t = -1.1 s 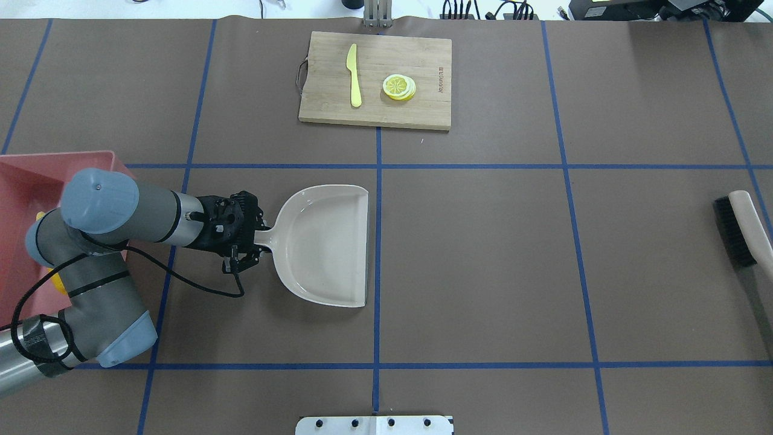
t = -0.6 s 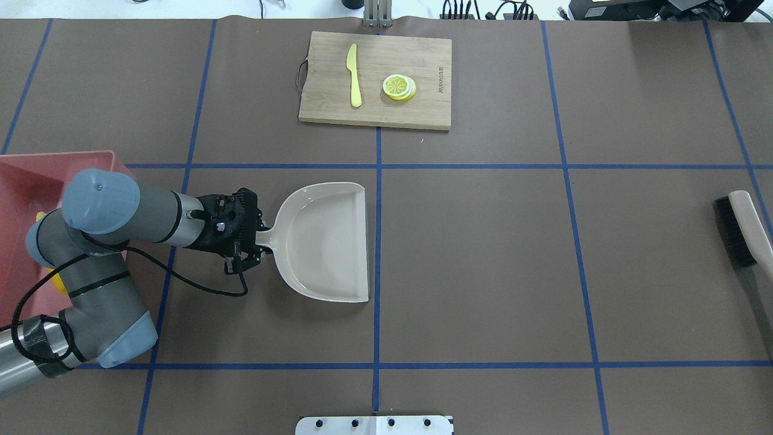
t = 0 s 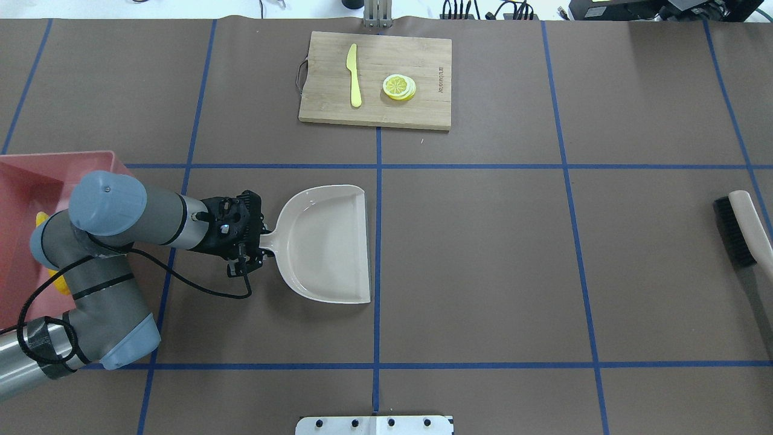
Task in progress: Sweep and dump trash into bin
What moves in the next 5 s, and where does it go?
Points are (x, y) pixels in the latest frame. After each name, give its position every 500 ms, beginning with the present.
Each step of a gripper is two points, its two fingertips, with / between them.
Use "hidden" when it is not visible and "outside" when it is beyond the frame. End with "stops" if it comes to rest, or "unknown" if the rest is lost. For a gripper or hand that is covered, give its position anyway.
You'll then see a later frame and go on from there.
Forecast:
robot's left gripper: (278, 245)/(278, 245) (283, 245)/(283, 245) (284, 245)/(284, 245) (280, 223)/(278, 267) (270, 222)/(268, 269) (222, 193)/(223, 244) (151, 144)/(167, 190) (88, 137)/(116, 169) outside/(8, 132) outside outside

